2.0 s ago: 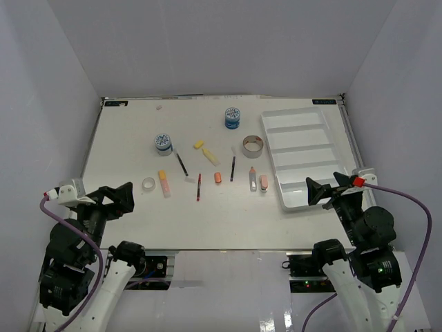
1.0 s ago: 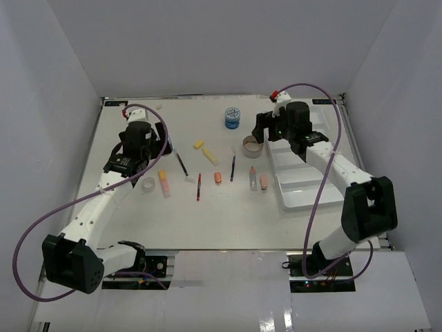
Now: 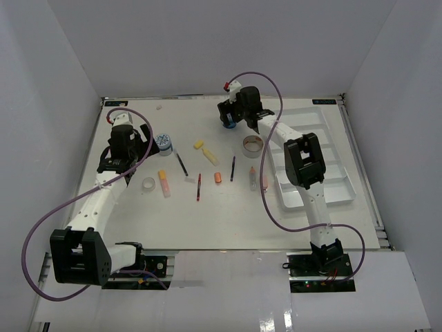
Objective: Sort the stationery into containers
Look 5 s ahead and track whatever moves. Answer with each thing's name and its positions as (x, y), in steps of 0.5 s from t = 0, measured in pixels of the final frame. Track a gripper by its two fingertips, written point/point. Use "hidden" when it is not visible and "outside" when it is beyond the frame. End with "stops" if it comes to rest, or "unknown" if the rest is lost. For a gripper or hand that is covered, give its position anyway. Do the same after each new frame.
blue jar with patterned lid: (232, 118) (232, 118) (233, 118) (275, 105) (305, 106) (305, 112) stops
robot's left gripper: (134, 152)/(155, 144) (135, 152)/(155, 144) (135, 153)/(156, 145) (135, 153)/(156, 145) (136, 154)/(156, 146) (136, 155)/(156, 147) (136, 156)/(157, 148) (139, 156)/(159, 148) (147, 156)/(167, 151) (149, 144)/(168, 140) (155, 140)/(171, 137)
robot's right gripper: (222, 118)/(236, 109) (223, 123)/(237, 114) (226, 121)/(238, 114) (274, 92)/(289, 89) (295, 109)/(310, 108) (301, 110)/(316, 109) (299, 115)/(316, 115) (293, 93)/(315, 90) (261, 139)/(281, 131) (264, 158)/(283, 149) (264, 161)/(283, 152)

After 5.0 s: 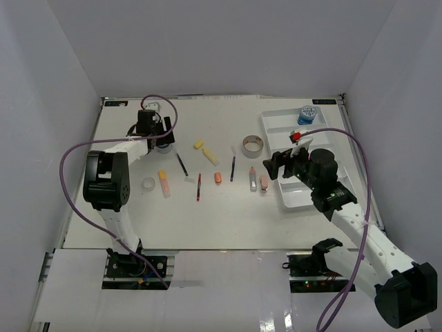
pale blue jar with patterned lid: (163, 143) (186, 142) (221, 163) (230, 195) (231, 195) (231, 195) (231, 195) (231, 193) (249, 161) (282, 115) (282, 116)
robot's left gripper: (154, 140)/(172, 137) (163, 139)/(179, 138) (215, 158)/(231, 161) (224, 187)/(242, 192) (221, 178)/(242, 183) (163, 146)/(185, 141) (146, 163)/(168, 158) stops
robot's right gripper: (264, 161)/(283, 152) (266, 162)/(286, 153) (271, 170)/(291, 162) (271, 174)/(291, 166) (263, 180)/(282, 171) (233, 195)/(248, 180) (224, 198)/(239, 183) (225, 196)/(237, 185) (241, 149)/(256, 141) (277, 116)/(293, 113) (277, 115)/(292, 112)

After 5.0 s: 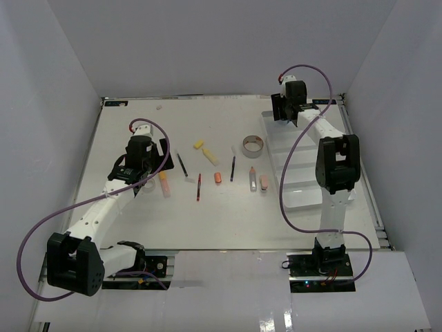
large brownish tape roll: (253, 146) (253, 146) (253, 146) (253, 146) (258, 141) (273, 129) (287, 119) (300, 127) (310, 133) stops
robot's left gripper: (148, 163)/(170, 159) (148, 163)/(170, 159) (149, 163)/(170, 159) (149, 163)/(170, 159) (149, 163)/(170, 159) (149, 163)/(170, 159) (149, 163)/(170, 159) (149, 164)/(171, 160) (150, 164)/(171, 160) (150, 164)/(171, 160) (140, 168)/(162, 161)
robot's right gripper: (277, 114)/(292, 111) (274, 120)/(291, 116) (262, 107)/(282, 100) (241, 151)/(255, 141) (242, 151)/(248, 146) (245, 138)/(245, 138) (289, 117)/(289, 117) (298, 128)/(298, 128) (301, 134)/(301, 134) (297, 134)/(310, 133) (275, 127)/(298, 122)

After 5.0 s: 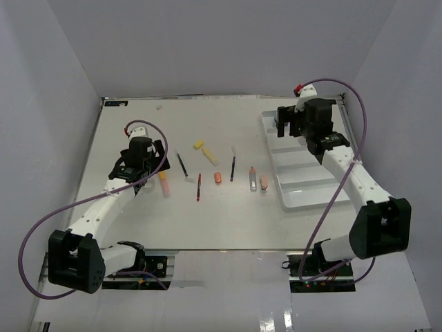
small clear tape roll: (148, 184) (148, 184) (148, 184) (148, 187) (157, 186) (188, 178) hidden hidden hidden hidden (223, 176)
robot's left gripper: (141, 167)/(163, 161) (130, 185)/(148, 176) (135, 189)/(149, 182) (140, 190)/(146, 187) (148, 188)/(149, 187) (183, 176)/(184, 176) (205, 173)/(206, 173) (206, 173)/(207, 173) (207, 173)/(208, 173) (208, 173)/(208, 173) (203, 173)/(215, 174)
robot's right gripper: (278, 125)/(301, 120) (257, 169)/(276, 161) (258, 171)/(277, 163) (259, 174)/(277, 166) (254, 177)/(273, 168) (226, 181)/(242, 172) (213, 172)/(229, 165) (212, 172)/(225, 168) (213, 171)/(220, 169) (215, 172)/(218, 171) (220, 173)/(223, 172)

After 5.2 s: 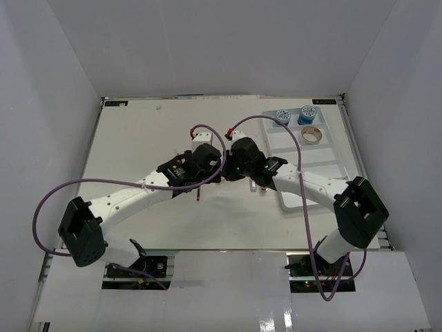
small clear tape roll: (223, 176) (267, 148) (290, 135) (287, 138) (287, 138) (287, 138) (287, 138) (287, 138) (287, 138) (287, 138) hidden
orange highlighter: hidden (164, 183) (164, 183) (164, 183) (164, 183) (164, 183) (164, 183) (164, 183) (164, 182) hidden (220, 161)
robot's left gripper: (201, 172)/(217, 172) (167, 154)/(187, 150) (150, 164)/(172, 160) (150, 160)/(172, 157) (151, 160)/(173, 157) (151, 161)/(172, 156) (150, 176)/(171, 168) (154, 191)/(170, 184) (159, 191)/(164, 189) (174, 177)/(180, 176) (212, 170)/(217, 173)
robot's right gripper: (222, 173)/(225, 172) (270, 147)/(273, 147) (294, 133)/(296, 133) (288, 135)/(295, 137) (290, 129)/(306, 131) (281, 139)/(303, 138) (282, 154)/(303, 150) (280, 159)/(301, 154) (278, 161)/(299, 156) (266, 164)/(286, 157) (238, 159)/(255, 153)

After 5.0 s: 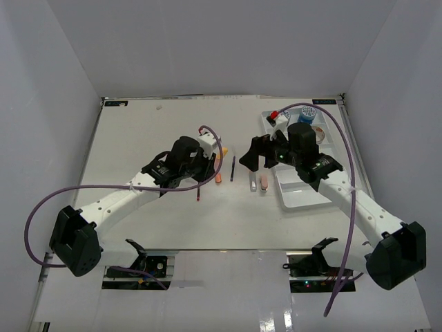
orange highlighter: (219, 160) (225, 172) (227, 171) (236, 169) (286, 154) (296, 154) (296, 158) stops
robot's left gripper: (210, 169)/(215, 172) (222, 171)/(226, 175) (223, 172)/(226, 177) (215, 165)/(231, 180) (177, 151)/(197, 154) (163, 153)/(184, 153) (163, 154)/(184, 154) (162, 155)/(183, 154) (162, 159)/(183, 156) (158, 159)/(180, 156) (158, 159)/(179, 156)
robot's right gripper: (240, 160)/(257, 153) (228, 162)/(243, 157) (230, 158)/(235, 157) (236, 160)/(239, 159) (291, 141)/(295, 141) (301, 147)/(304, 149) (299, 146)/(312, 151) (315, 126)/(337, 130) (279, 136)/(300, 132) (237, 177)/(258, 170) (241, 185)/(258, 182)

